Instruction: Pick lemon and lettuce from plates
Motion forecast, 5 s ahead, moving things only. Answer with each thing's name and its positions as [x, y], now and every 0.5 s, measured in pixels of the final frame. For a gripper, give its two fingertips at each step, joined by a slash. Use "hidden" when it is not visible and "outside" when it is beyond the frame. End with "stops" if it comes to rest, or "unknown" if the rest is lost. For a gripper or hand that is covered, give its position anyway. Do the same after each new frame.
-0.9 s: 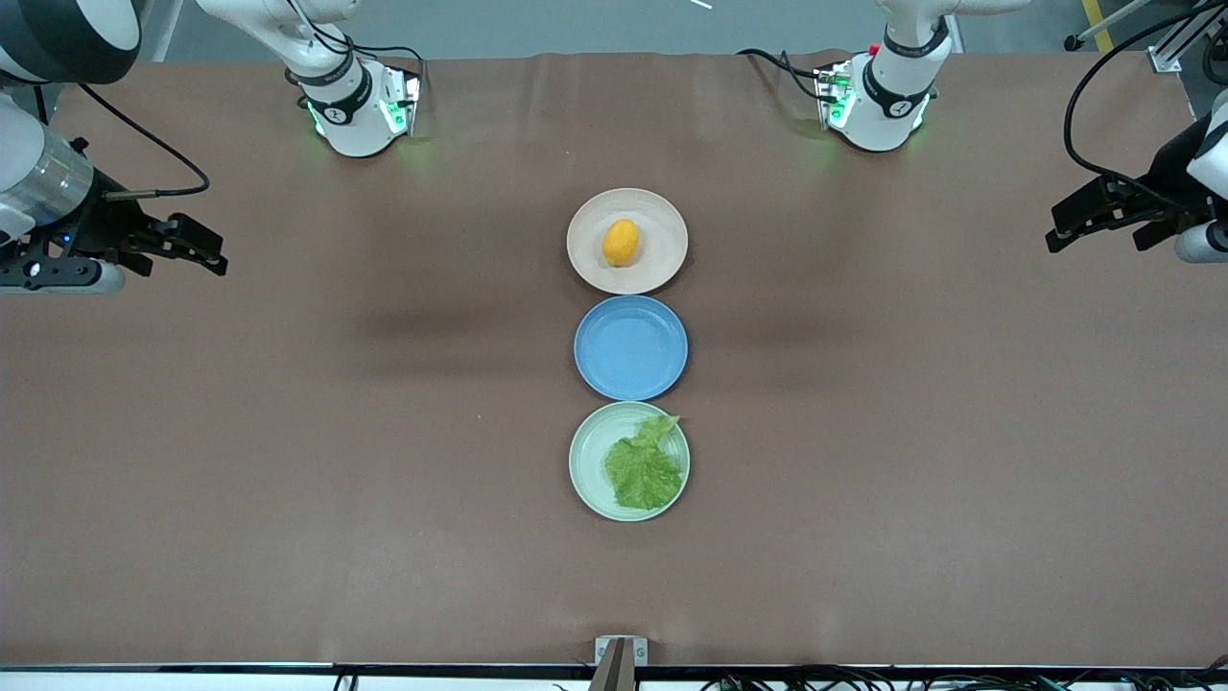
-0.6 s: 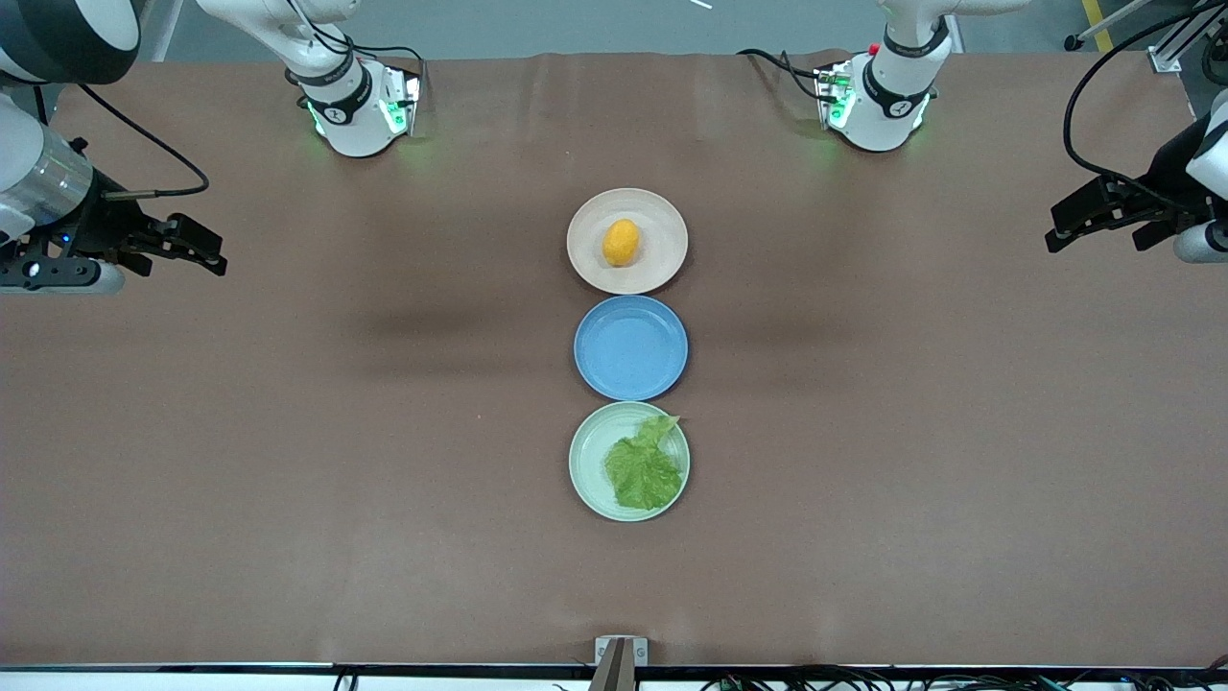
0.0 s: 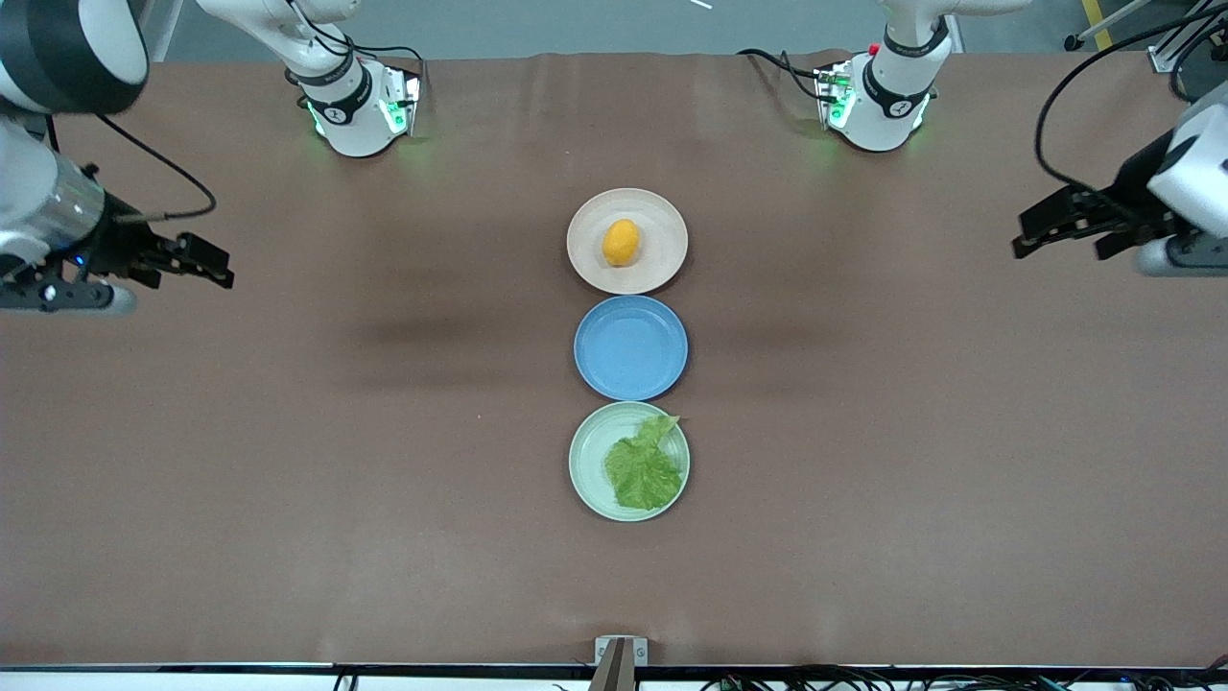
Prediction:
yellow lemon: [622, 242] [622, 242] [622, 242] [622, 242] [622, 242] [622, 242] [606, 249] [512, 292] [419, 334] [336, 373] [342, 381]
green lettuce leaf: [645, 466] [645, 466] [645, 466] [645, 466] [645, 466] [645, 466] [645, 467] [650, 470] [654, 473] [666, 473] [735, 441]
robot's left gripper: [1020, 252]/[1095, 252] [838, 333]/[903, 334] [714, 423]/[767, 409] [661, 475]/[700, 448] [647, 476]/[685, 449] [647, 473]/[678, 451] [647, 476]/[675, 456] [648, 470]/[664, 458] [652, 470]/[655, 468] [672, 480]/[674, 478] [797, 449]/[799, 448]
robot's right gripper: [161, 282]/[229, 281] [277, 291]/[337, 300] [496, 210]/[551, 229] [574, 213]/[621, 233] [591, 235]/[633, 254] [601, 232]/[642, 250] [608, 244]/[636, 256] [537, 287]/[571, 299] [376, 342]/[415, 349] [321, 366]/[358, 370] [322, 382]/[356, 385]

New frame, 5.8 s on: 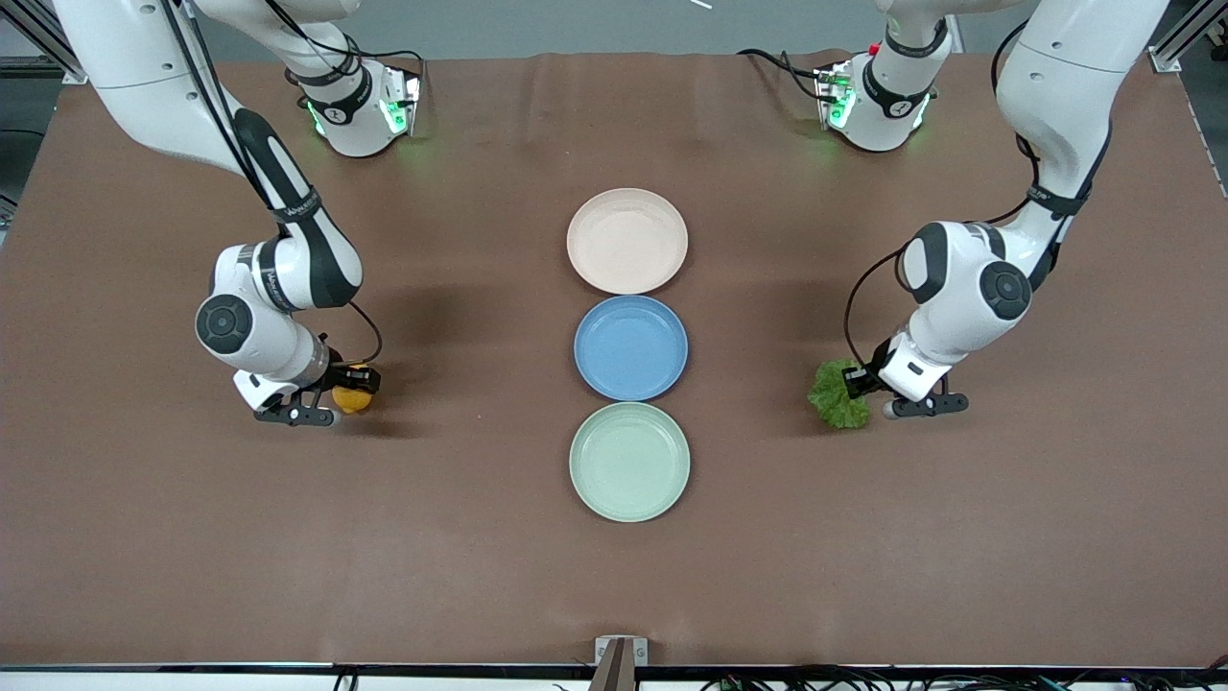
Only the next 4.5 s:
robot's left gripper: [851, 395]/[853, 395] [858, 389]/[866, 389] [866, 398]/[908, 398] [924, 323]/[981, 324] [1012, 271]/[1082, 271] [1041, 259]/[1116, 260] [1040, 257]/[1115, 257] [1041, 255]/[1116, 255] [1048, 254]/[1123, 254] [1057, 249]/[1134, 248]
robot's right gripper: [337, 386]/[371, 388] [331, 387]/[373, 390] [270, 377]/[326, 378] [183, 367]/[248, 370] [152, 369]/[219, 372] [151, 351]/[219, 355] [135, 324]/[206, 327] [146, 287]/[217, 289] [150, 253]/[222, 254] [146, 253]/[218, 255]

